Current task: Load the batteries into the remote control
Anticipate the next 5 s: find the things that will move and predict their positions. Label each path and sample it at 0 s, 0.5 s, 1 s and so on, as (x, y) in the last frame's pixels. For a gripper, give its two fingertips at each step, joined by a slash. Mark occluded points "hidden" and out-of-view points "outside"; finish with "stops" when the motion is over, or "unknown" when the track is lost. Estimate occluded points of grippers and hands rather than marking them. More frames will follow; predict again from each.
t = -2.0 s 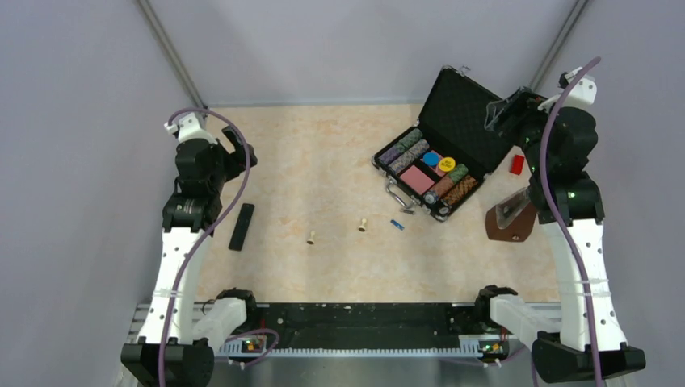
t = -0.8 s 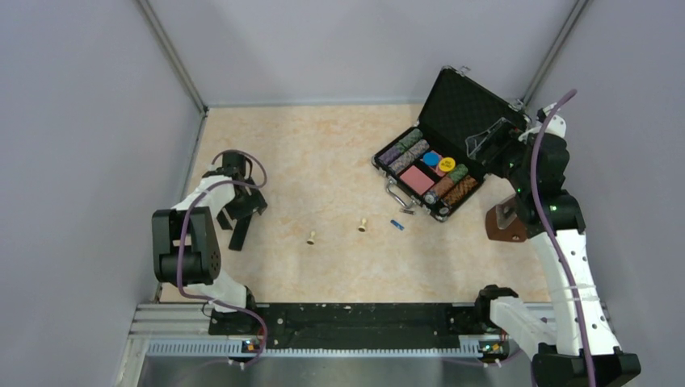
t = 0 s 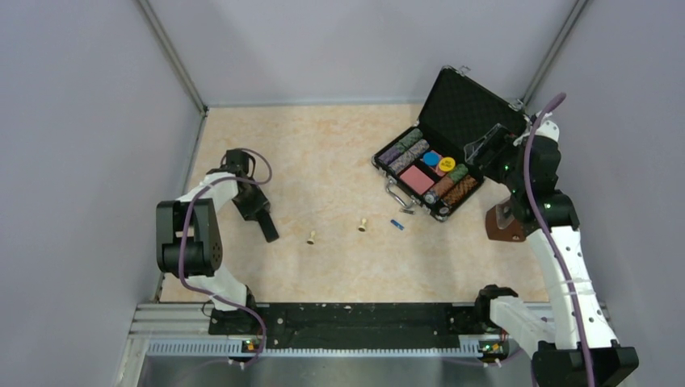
black remote control: (263, 219) (265, 219) (293, 202) (320, 160) (330, 150) (331, 151) (331, 154) (329, 160) (328, 165) (324, 154) (320, 142)
black battery cover: (270, 233) (271, 233) (296, 218) (324, 182) hidden hidden hidden hidden hidden (337, 172) (338, 159)
robot's left gripper: (259, 219)/(268, 212) (260, 219)/(270, 213) (286, 202)/(295, 196) (323, 148)/(326, 146) (330, 139)/(330, 139) (331, 142)/(330, 144) (326, 140)/(331, 142) (322, 150)/(333, 146) (329, 161)/(332, 160) (324, 148)/(326, 147) (320, 133)/(321, 132)
robot's right gripper: (468, 146)/(492, 160) (462, 157)/(485, 170) (421, 163)/(439, 169) (337, 180)/(354, 173) (320, 179)/(331, 168) (320, 174)/(324, 168) (322, 176)/(329, 172) (324, 182)/(334, 176) (326, 186)/(337, 179) (333, 166)/(359, 162) (324, 148)/(335, 158)

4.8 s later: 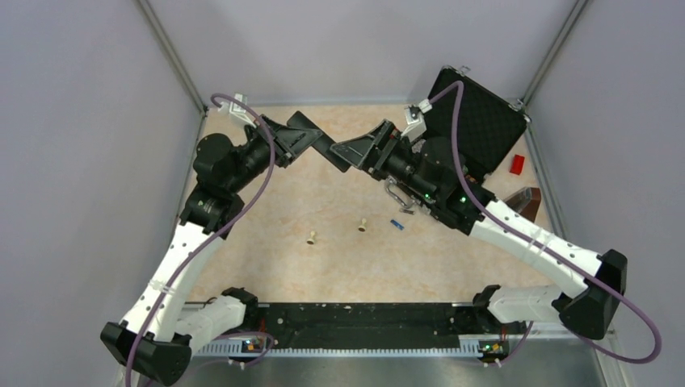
black remote control: (320, 141) (321, 144) (322, 148) (318, 149) (315, 156) (306, 161) (295, 174) (284, 187) (282, 190) (294, 191) (314, 194)
black battery cover: (338, 159) hidden hidden hidden hidden (321, 179) (336, 192) (346, 205) (333, 214) stops
robot's left gripper: (319, 132)/(320, 131) (319, 135)/(320, 133) (320, 138)/(320, 136) (314, 138)/(315, 136) (312, 148)/(314, 146) (305, 154)/(307, 153) (283, 170)/(287, 169) (280, 181)/(283, 180) (280, 184)/(283, 182) (293, 184)/(296, 184) (318, 187)/(320, 188)
robot's right gripper: (332, 146)/(347, 155) (326, 152)/(329, 159) (332, 157)/(332, 159) (332, 164)/(335, 172) (332, 174)/(335, 179) (328, 179)/(330, 182) (341, 181)/(342, 182) (343, 201)/(343, 202) (333, 207)/(340, 211) (369, 195)/(383, 198) (390, 221)/(404, 216)

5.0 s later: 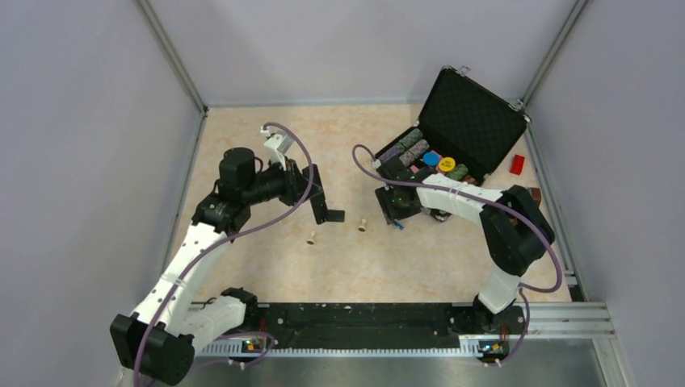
black remote control: (316, 195) (321, 188) (325, 181) (329, 181) (333, 180) (335, 179) (335, 177) (335, 174) stops
blue battery: (397, 224) (397, 224) (396, 224) (384, 215) (371, 209) (361, 208) (354, 199) (348, 191) stops
robot's left gripper: (319, 187)/(321, 188) (327, 183)/(328, 185) (328, 175)/(329, 176) (328, 175)/(330, 176) (336, 172)/(337, 174) (339, 172)/(339, 173) (338, 167)/(338, 168) (338, 164)/(338, 164) stops
robot's right gripper: (390, 221)/(404, 216) (393, 225)/(401, 221) (397, 225)/(398, 225) (381, 209)/(382, 208) (374, 205)/(374, 204) (361, 211)/(362, 210) (351, 202)/(351, 201) (349, 190)/(350, 189) (345, 188)/(346, 187) (346, 194)/(347, 192) (344, 195)/(349, 189)

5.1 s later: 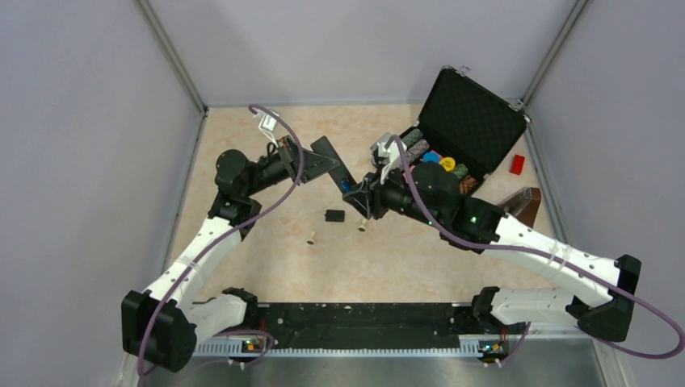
robot's left gripper: (339, 161)/(339, 161) (339, 160)/(339, 160) (338, 156)/(338, 156) (337, 158)/(338, 158) (337, 157)/(337, 157) (335, 156)/(335, 156) (331, 153)/(331, 152) (329, 153)/(329, 152) (327, 152)/(326, 151) (326, 157)/(326, 156) (332, 174)/(332, 175)
robot's right gripper: (344, 195)/(350, 188) (347, 191)/(370, 176) (345, 182)/(368, 187) (335, 170)/(350, 183) (338, 174)/(346, 181) (336, 176)/(341, 182) (335, 172)/(337, 176) (336, 173)/(337, 175) (335, 172)/(340, 179) (341, 173)/(350, 181) (352, 185)/(364, 183)

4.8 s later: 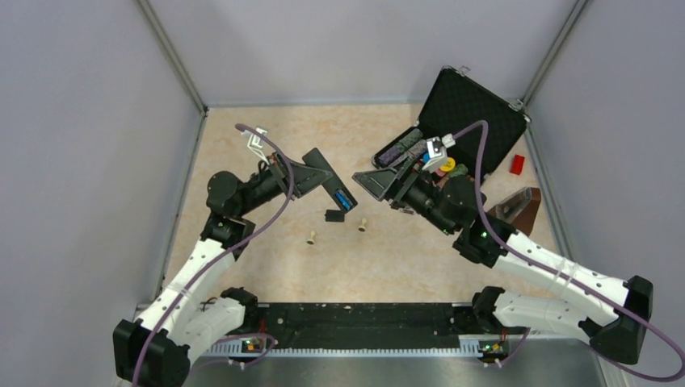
black remote control: (330, 181) (330, 179) (329, 175) (329, 173) (329, 174) (328, 176) (327, 186) (331, 214) (321, 223) (295, 202) (272, 185)
blue battery: (344, 200) (343, 198) (342, 193) (341, 191) (342, 193) (342, 195) (337, 203) (334, 227) (336, 250) (347, 258) (355, 265)
robot's left gripper: (331, 171)/(331, 171) (332, 174)/(333, 175) (332, 166)/(333, 166) (331, 163)/(332, 163) (331, 166)/(332, 165) (331, 166)/(332, 165) (326, 178)/(329, 177) (334, 211)/(337, 210) (322, 215)/(325, 215) (296, 197)/(300, 196) (266, 175)/(269, 174)
robot's right gripper: (355, 174)/(366, 179) (351, 195)/(361, 189) (347, 194)/(354, 189) (346, 192)/(355, 185) (348, 187)/(361, 180) (346, 189)/(357, 182) (354, 193)/(373, 189) (367, 230)/(384, 228) (360, 234)/(375, 231) (349, 234)/(362, 235) (350, 256)/(364, 261)

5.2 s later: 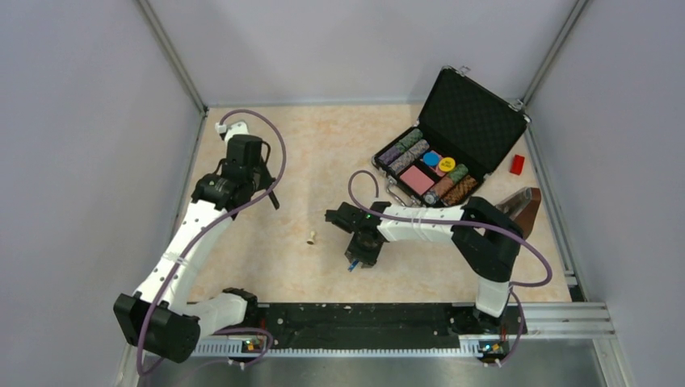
black remote control: (269, 185) (271, 188) (297, 189) (332, 185) (336, 186) (330, 183) (326, 181) stops
blue battery: (353, 264) (352, 264) (365, 236) (368, 215) (345, 200) (341, 194) stops
robot's left gripper: (261, 176)/(265, 175) (264, 179)/(268, 177) (295, 182)/(298, 181) (335, 177)/(337, 178) (340, 176)/(341, 177) (331, 172)/(332, 173) (329, 171)/(330, 171) stops
robot's right gripper: (353, 261)/(362, 265) (353, 263)/(355, 263) (365, 230)/(366, 230) (368, 213)/(368, 212) (342, 196)/(343, 195) (339, 186)/(340, 185) (340, 194)/(340, 193) (338, 199)/(338, 198) (336, 201)/(339, 196) (334, 203)/(342, 192) (338, 197)/(360, 177)

